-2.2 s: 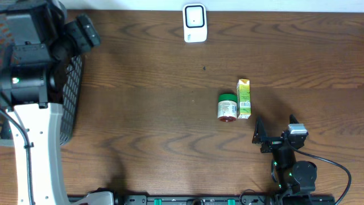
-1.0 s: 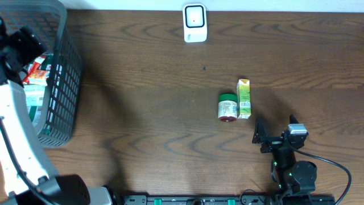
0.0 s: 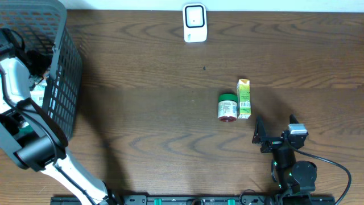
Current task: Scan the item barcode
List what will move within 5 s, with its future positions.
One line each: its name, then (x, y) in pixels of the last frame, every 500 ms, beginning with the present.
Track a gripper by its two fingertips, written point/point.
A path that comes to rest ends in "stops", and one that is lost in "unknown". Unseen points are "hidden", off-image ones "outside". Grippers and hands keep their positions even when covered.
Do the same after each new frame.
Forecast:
small orange box: (39, 77) (27, 62) (16, 46) (142, 72) (180, 99) (188, 105) stops
left gripper: (39, 68)/(41, 82) (27, 57)/(32, 68) (15, 46)/(22, 53) (138, 64)/(138, 74) (181, 90)/(180, 101) (188, 78)/(187, 92) (187, 84)/(189, 98) (188, 94)/(191, 108) (189, 94)/(190, 111) (190, 94)/(189, 113) (190, 94)/(188, 114)

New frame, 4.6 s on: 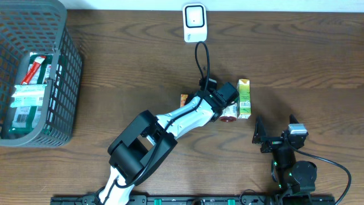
small orange box: (188, 105) (187, 105) (186, 105) (195, 85) (210, 78) (219, 80) (222, 80) (226, 84) stops
left gripper: (191, 94)/(189, 114) (190, 95)/(188, 114) (189, 95)/(187, 113) (198, 76)/(195, 93) (213, 70)/(209, 82) (221, 73)/(217, 83) (223, 72)/(220, 82) (225, 75)/(221, 84) (218, 73)/(214, 83) (219, 75)/(215, 87) (222, 79)/(219, 92)

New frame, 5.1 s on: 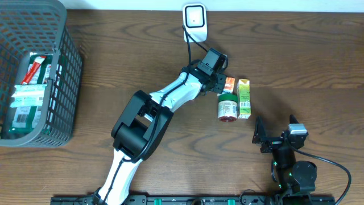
small orange box: (226, 87) (207, 80) (192, 77) hidden hidden hidden (217, 68) (221, 70) (225, 74) stops
left gripper: (223, 79)/(220, 93) (206, 71)/(202, 84) (194, 64)/(188, 76) (198, 68)/(190, 83) (197, 69)/(188, 84) (202, 68)/(194, 81) (215, 63)/(209, 74) (224, 63)/(220, 72) (228, 67)/(225, 73) (221, 62)/(219, 69) (197, 47)/(195, 59)

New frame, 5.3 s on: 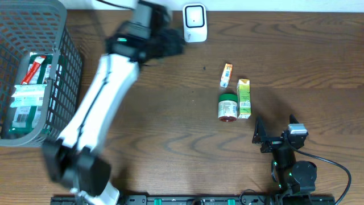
light teal soft packet: (29, 96) (29, 96) (29, 96) (29, 96) (29, 95) (36, 89) (65, 64) (140, 77) (177, 93) (197, 103) (201, 105)
left gripper: (183, 38)/(181, 52) (45, 27)/(53, 43) (23, 67)/(16, 84) (34, 80)/(27, 100) (34, 86)/(28, 103) (39, 84)/(35, 95) (65, 59)/(62, 68) (142, 70)/(139, 80) (179, 87)/(176, 95) (199, 96)/(197, 104) (203, 95)/(199, 104)

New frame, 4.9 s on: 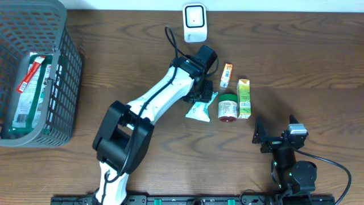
left gripper: (203, 95)/(199, 102) (202, 96)/(198, 109) (204, 96)/(199, 111) (207, 100)/(201, 115) (208, 100)/(203, 114) (205, 93)/(198, 105) (201, 91)/(195, 103) (205, 91)/(199, 103) (205, 92)/(199, 105) (208, 96)/(202, 111) (207, 99)/(201, 114)

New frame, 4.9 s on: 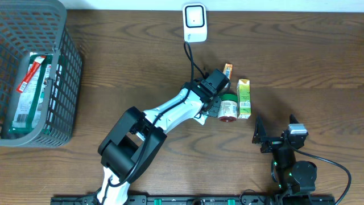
left gripper: (210, 100)/(203, 114) (198, 98)/(192, 113) (193, 99)/(187, 114) (196, 103)/(191, 118) (179, 92)/(176, 106) (141, 61)/(141, 76) (95, 39)/(99, 54) (36, 35)/(42, 46) (17, 42)/(25, 54) (28, 49)/(33, 62) (36, 55)/(38, 67)

